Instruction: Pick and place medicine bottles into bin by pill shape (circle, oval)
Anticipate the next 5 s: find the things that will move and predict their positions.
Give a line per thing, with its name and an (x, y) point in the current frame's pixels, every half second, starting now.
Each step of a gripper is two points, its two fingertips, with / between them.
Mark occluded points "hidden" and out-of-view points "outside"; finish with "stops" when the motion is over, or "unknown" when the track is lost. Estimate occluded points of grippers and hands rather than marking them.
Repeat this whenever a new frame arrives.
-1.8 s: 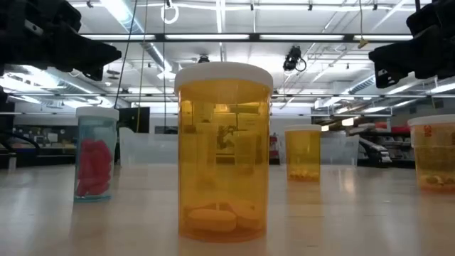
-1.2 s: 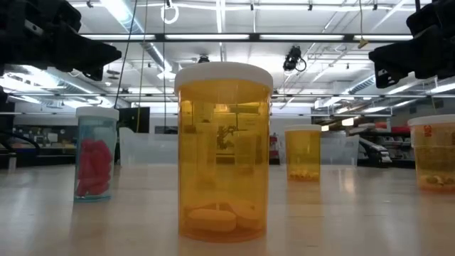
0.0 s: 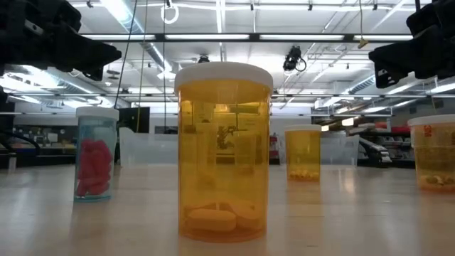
robot's left gripper: (121, 55)/(116, 51) (119, 46)/(114, 39) (129, 71)/(127, 66) (143, 77)/(142, 74) (136, 96)/(135, 92) (97, 114)/(88, 107) (82, 136)/(69, 132) (91, 155)/(72, 155) (116, 141)/(93, 138) (117, 152)/(91, 154) (115, 159)/(95, 162)

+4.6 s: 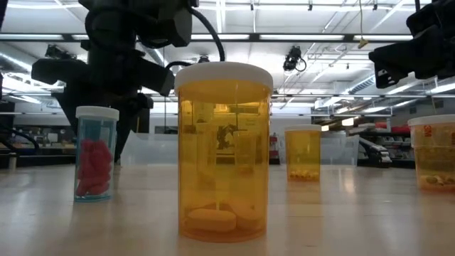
small pale translucent pill bottle: hidden hidden (114, 149) (140, 132) (166, 117) (166, 123) (151, 133) (137, 141) (138, 147) (138, 152) (139, 153)
robot's left gripper: (117, 153)/(92, 156) (115, 159)/(97, 161) (112, 160)/(103, 160) (136, 142)/(129, 141) (172, 117)/(169, 115) (167, 126)/(166, 125) (150, 140)/(148, 140) (136, 150)/(135, 151) (138, 147)/(136, 149) (153, 119)/(152, 120) (147, 114)/(142, 107)

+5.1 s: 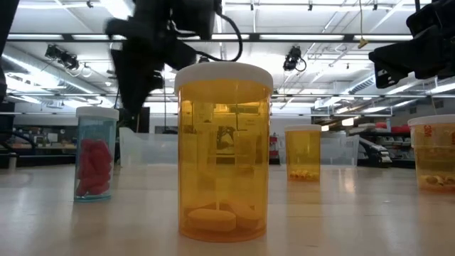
small pale translucent pill bottle: hidden hidden hidden hidden hidden hidden hidden (43, 149) (122, 127) (133, 117) (152, 116)
robot's left gripper: (133, 115)/(125, 108) (16, 98)/outside outside outside outside outside outside (56, 157)/(44, 156) (123, 129)/(118, 126) (137, 122)/(133, 121) (156, 115)/(156, 114)

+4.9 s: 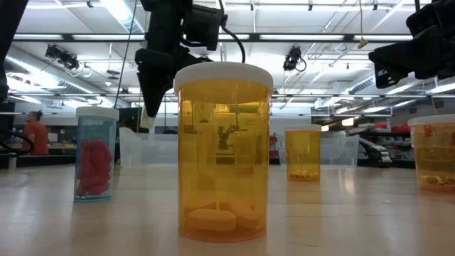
small pale translucent pill bottle: (149, 114) (162, 122) (167, 132) (161, 139) (159, 145) (158, 151) stops
robot's left gripper: (152, 116)/(151, 115) (164, 122)/(166, 122) (166, 130)/(168, 131) (157, 143)/(159, 144) (157, 143)/(159, 144) (159, 140)/(161, 142) (175, 117)/(176, 116) (184, 120)/(183, 116) (192, 143)/(186, 139) (192, 141)/(182, 135) (210, 143)/(202, 137)

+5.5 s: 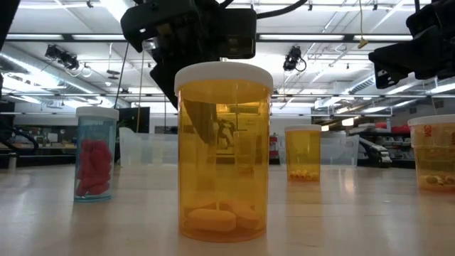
slim white-capped pill bottle: (207, 151) (208, 118) (200, 107) (199, 110) (190, 124) (178, 143) (174, 152) stops
robot's left gripper: (211, 143)/(207, 140) (214, 108)/(210, 104) (198, 98)/(196, 97) (193, 103)/(193, 103) (187, 123)/(189, 124) (175, 144)/(180, 145) (175, 145)/(181, 147) (178, 121)/(185, 122) (193, 91)/(195, 81) (177, 69)/(174, 46) (177, 71)/(160, 43)

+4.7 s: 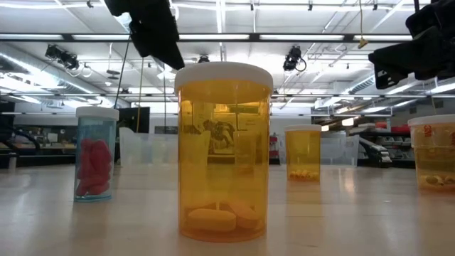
blue bottle with red pills: (95, 154) (95, 154) (95, 154) (95, 154) (94, 154) (107, 140) (129, 118) (152, 102) (177, 111) (184, 121) (181, 132)
robot's left gripper: (180, 68)/(175, 43) (158, 75)/(135, 49) (136, 103)/(94, 89) (134, 104)/(91, 95) (124, 126)/(81, 125) (118, 125)/(92, 124) (139, 92)/(123, 87) (162, 89)/(155, 90) (180, 101)/(179, 104) (186, 107)/(187, 110) (178, 135)/(179, 138)

